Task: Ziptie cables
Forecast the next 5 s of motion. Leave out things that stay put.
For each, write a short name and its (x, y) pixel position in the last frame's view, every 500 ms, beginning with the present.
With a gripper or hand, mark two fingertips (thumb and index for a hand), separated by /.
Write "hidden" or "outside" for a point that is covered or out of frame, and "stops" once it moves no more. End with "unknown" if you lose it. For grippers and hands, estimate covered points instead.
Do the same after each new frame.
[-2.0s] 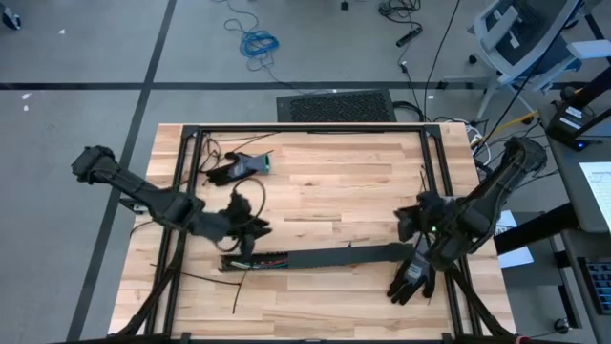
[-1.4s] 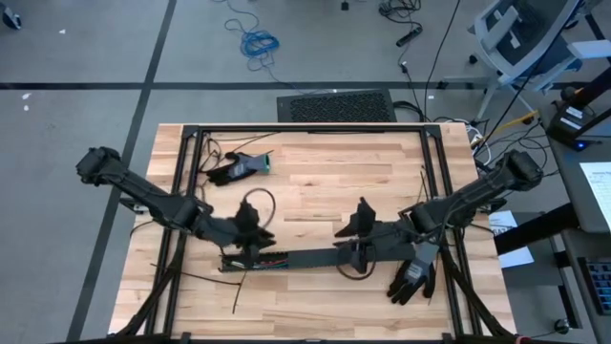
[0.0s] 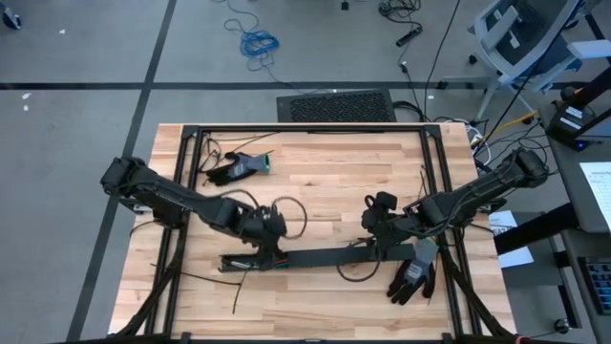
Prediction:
robot's left gripper: (278, 238)/(281, 251) (272, 254)/(273, 268) (268, 255)/(270, 269) (280, 259)/(281, 274) (266, 242)/(265, 262) (261, 246)/(260, 265) (259, 247)/(259, 266) (257, 246)/(259, 264) (264, 244)/(267, 261) (269, 247)/(271, 263) (272, 248)/(274, 262)
robot's right gripper: (359, 238)/(363, 218) (358, 238)/(363, 218) (358, 237)/(362, 217) (355, 230)/(360, 211) (354, 229)/(360, 211) (355, 230)/(360, 211) (355, 230)/(360, 211) (355, 230)/(360, 211) (355, 230)/(360, 211) (351, 237)/(355, 218) (343, 241)/(348, 224)

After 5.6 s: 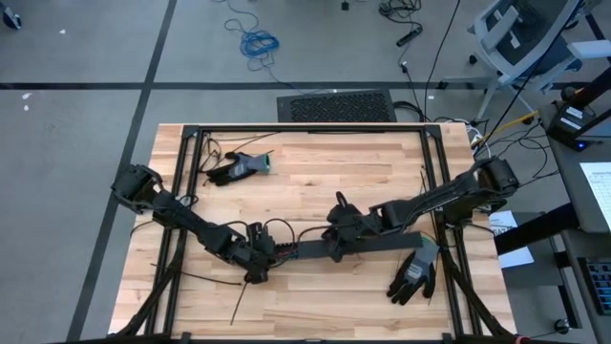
robot's right gripper: (322, 236)/(322, 235) (305, 252)/(305, 252) (302, 252)/(302, 252) (307, 246)/(307, 246) (305, 251)/(305, 251) (302, 250)/(302, 250) (383, 218)/(383, 218) (423, 216)/(423, 216) (422, 222)/(422, 222) (410, 236)/(410, 236) (406, 235)/(406, 235)

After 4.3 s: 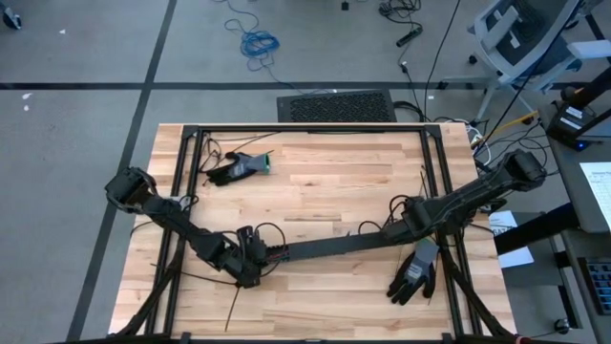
black zip tie: (238, 291) (236, 293) (235, 294) (238, 293) (243, 291) (244, 284) stops
robot's left gripper: (261, 251)/(263, 266) (261, 250)/(264, 265) (261, 250)/(264, 265) (263, 250)/(266, 266) (262, 256)/(264, 274) (267, 248)/(271, 268) (280, 245)/(284, 265) (284, 244)/(289, 263) (285, 245)/(289, 260) (285, 245)/(289, 260) (282, 248)/(285, 263)
robot's right gripper: (417, 229)/(417, 229) (408, 237)/(408, 237) (409, 236)/(409, 236) (409, 229)/(409, 229) (403, 230)/(405, 229) (402, 230)/(407, 229) (402, 230)/(408, 229) (402, 231)/(408, 229) (399, 232)/(405, 231) (399, 232)/(404, 231) (413, 217)/(419, 216)

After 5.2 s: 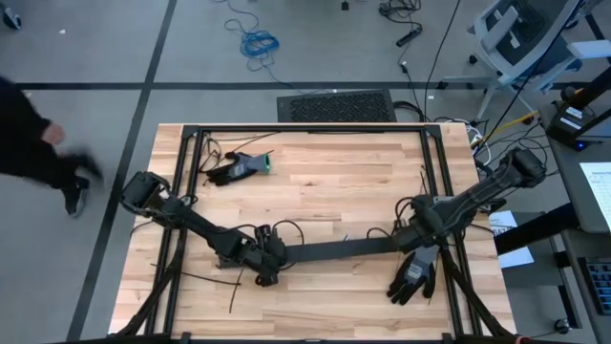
black zip tie: (238, 282) (237, 282) (237, 281) (233, 282) (233, 281) (235, 278) (234, 273) (237, 272) (235, 271) (236, 268) (237, 263)
human hand: (54, 142)/(62, 140) (78, 207)/(85, 203) outside outside outside outside outside outside outside outside outside
robot's left gripper: (278, 251)/(280, 266) (277, 251)/(279, 267) (277, 251)/(279, 267) (276, 251)/(278, 267) (277, 252)/(279, 268) (279, 248)/(282, 263) (277, 251)/(279, 266) (278, 248)/(283, 262) (275, 240)/(277, 255) (279, 239)/(281, 255) (281, 235)/(282, 252)
robot's right gripper: (422, 225)/(427, 225) (418, 233)/(420, 233) (409, 238)/(409, 238) (400, 238)/(401, 238) (409, 238)/(409, 238) (409, 238)/(409, 238) (409, 238)/(409, 238) (409, 238)/(409, 238) (357, 237)/(357, 237) (345, 224)/(345, 224) (345, 224)/(345, 224)

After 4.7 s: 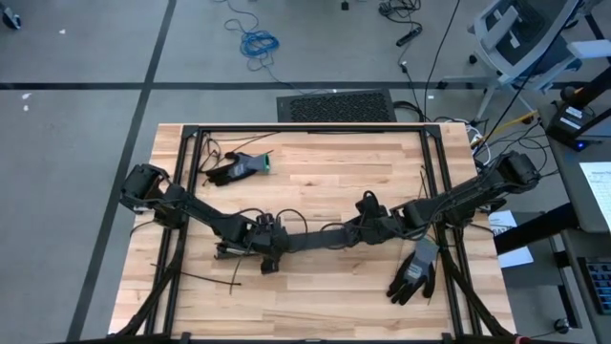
black slotted cable duct with wires: (311, 241) (312, 240) (314, 239) (313, 236) (310, 233) (310, 232) (310, 231) (311, 230) stops
black zip tie: (237, 266) (237, 261) (238, 255) (236, 249) (233, 243) (234, 235) (236, 231) (237, 226) stops
robot's left gripper: (280, 238)/(282, 254) (280, 233)/(281, 253) (277, 231)/(280, 252) (277, 220)/(283, 241) (280, 218)/(278, 240) (274, 216)/(274, 236) (280, 217)/(277, 236) (283, 213)/(280, 232) stops
robot's right gripper: (345, 224)/(345, 224) (345, 224)/(345, 224) (345, 224)/(345, 224) (346, 227)/(346, 227) (349, 236)/(349, 236) (350, 239)/(350, 239) (350, 239)/(350, 239) (350, 239)/(350, 239) (350, 239)/(350, 239) (350, 239)/(350, 239) (356, 244)/(356, 244)

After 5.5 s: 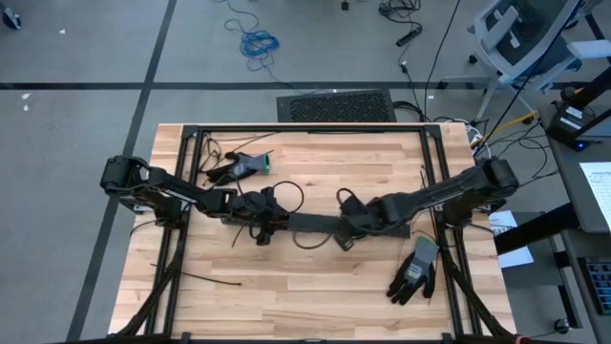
black slotted cable duct with wires: (316, 224) (318, 224) (325, 232) stops
black zip tie: (243, 225) (246, 227) (251, 237) (251, 237) (251, 237) (252, 239) (253, 241) (246, 242) (233, 242) (231, 244) (239, 248)
robot's left gripper: (288, 214)/(286, 229) (289, 219)/(289, 234) (296, 224)/(295, 238) (296, 223)/(295, 238) (295, 222)/(295, 237) (296, 224)/(296, 239) (297, 225)/(296, 242) (285, 221)/(284, 244) (254, 223)/(254, 245) (260, 219)/(262, 241) (265, 227)/(265, 248)
robot's right gripper: (350, 226)/(350, 226) (329, 226)/(329, 226) (336, 235)/(336, 235) (338, 233)/(338, 233) (324, 236)/(324, 236) stops

